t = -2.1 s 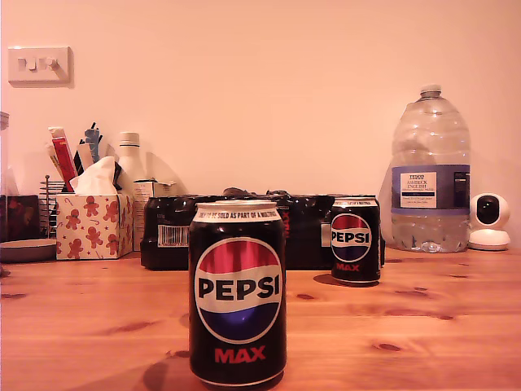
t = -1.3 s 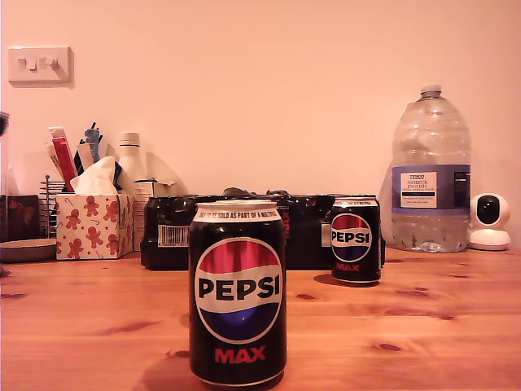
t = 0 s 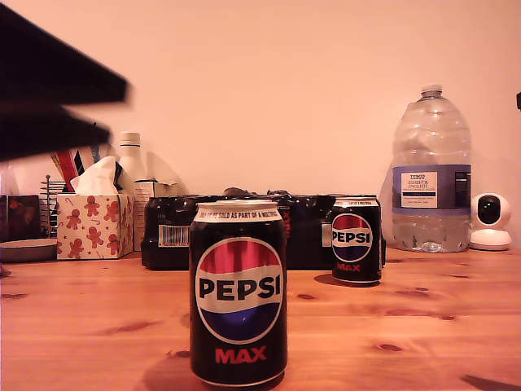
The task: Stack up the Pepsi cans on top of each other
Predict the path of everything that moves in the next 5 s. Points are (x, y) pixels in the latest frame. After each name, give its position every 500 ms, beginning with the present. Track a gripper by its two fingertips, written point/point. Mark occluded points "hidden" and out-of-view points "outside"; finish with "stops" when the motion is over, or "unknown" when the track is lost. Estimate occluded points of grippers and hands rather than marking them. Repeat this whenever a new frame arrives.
Pepsi Max can: (238, 294) (238, 294) (238, 294) (238, 294) (247, 258) (256, 198) (237, 131) (232, 112) (240, 129) (243, 135) (245, 137)
left gripper: (126, 90)/(109, 134) (212, 213)/(197, 210) (245, 233)/(223, 228) (278, 253)/(249, 247) (297, 223)/(264, 222) (300, 162)/(269, 168) (280, 108)/(252, 114) (275, 89)/(248, 98) (282, 110)/(254, 117) (283, 116)/(257, 124) (283, 117)/(259, 127)
right gripper: (517, 99)/(519, 104) (518, 106)/(519, 111) (518, 106)/(519, 111) (518, 107)/(519, 111) (518, 108)/(519, 113) (519, 110)/(519, 115) outside outside outside outside outside

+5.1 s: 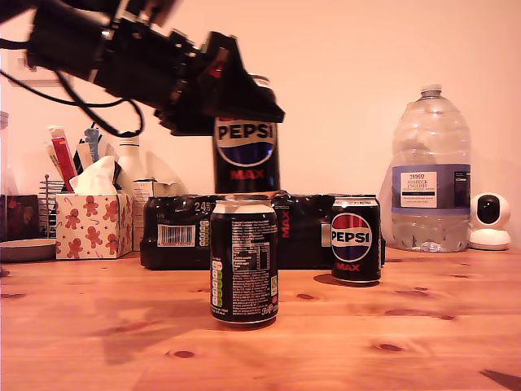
left gripper: (282, 117)/(259, 128) (283, 118)/(258, 128) (278, 119)/(253, 129) (282, 99)/(254, 112) (287, 80)/(255, 95) (286, 28)/(256, 46) outside outside (152, 102)/(147, 105) (148, 116)/(143, 119) (143, 133)/(138, 137)
right gripper: outside outside outside outside outside outside outside outside (417, 191)/(456, 191) (392, 197)/(431, 197) (361, 204)/(401, 204)

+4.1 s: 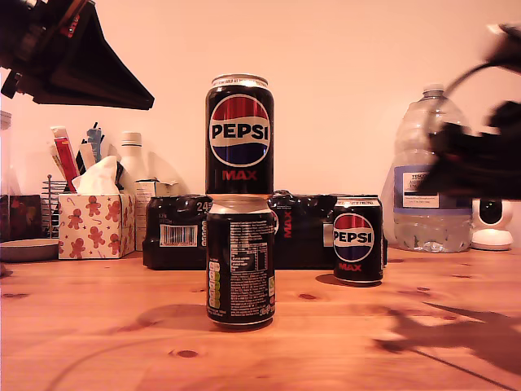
Pepsi Max can: (356, 241) (355, 241) (355, 240) (354, 239) (354, 239) (354, 239) (355, 239) (358, 239) (361, 213) (360, 116) (333, 43)
left gripper: (152, 102)/(147, 105) (147, 119)/(142, 123) (142, 137)/(137, 141) (138, 151)/(133, 155) (138, 155)/(132, 159) (138, 158)/(132, 162) (137, 155)/(132, 159) (137, 143)/(132, 146) (124, 143)/(119, 145) (115, 139)/(111, 141) (116, 131)/(112, 134)
right gripper: (417, 191)/(456, 191) (386, 198)/(425, 198) (355, 206)/(395, 206) (329, 213)/(371, 213) (328, 220)/(371, 220) (327, 227)/(372, 227) (328, 230)/(374, 230) (330, 228)/(376, 229) (334, 202)/(380, 203) (331, 104)/(382, 109) (300, 22)/(357, 34)

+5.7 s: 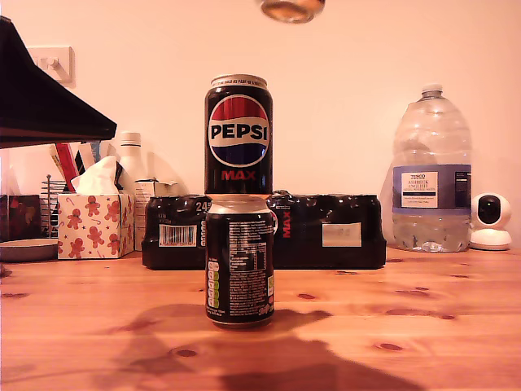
Pepsi Max can: (297, 0) (254, 11) (246, 18) (240, 24) stops
right gripper: (262, 0)/(321, 0) (217, 0)/(275, 7) (209, 2)/(267, 22) (203, 4)/(261, 35) (202, 5)/(262, 34) (203, 5)/(262, 34) (203, 6)/(262, 34) (203, 6)/(262, 34) (202, 6)/(266, 31) (200, 4)/(269, 28) (199, 2)/(270, 25)

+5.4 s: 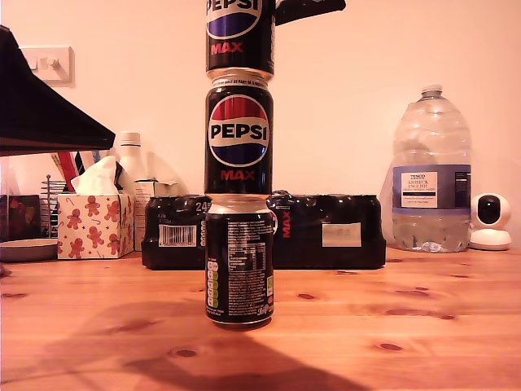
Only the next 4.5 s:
left gripper: (114, 139)/(110, 144) (114, 139)/(110, 144) (116, 129)/(112, 134) (118, 118)/(114, 123) (103, 109)/(99, 113) (82, 117)/(78, 121) (34, 135)/(30, 140) outside outside outside
right gripper: (199, 0)/(271, 23) (199, 0)/(273, 15) outside outside outside outside (472, 55)/(511, 51) outside outside outside

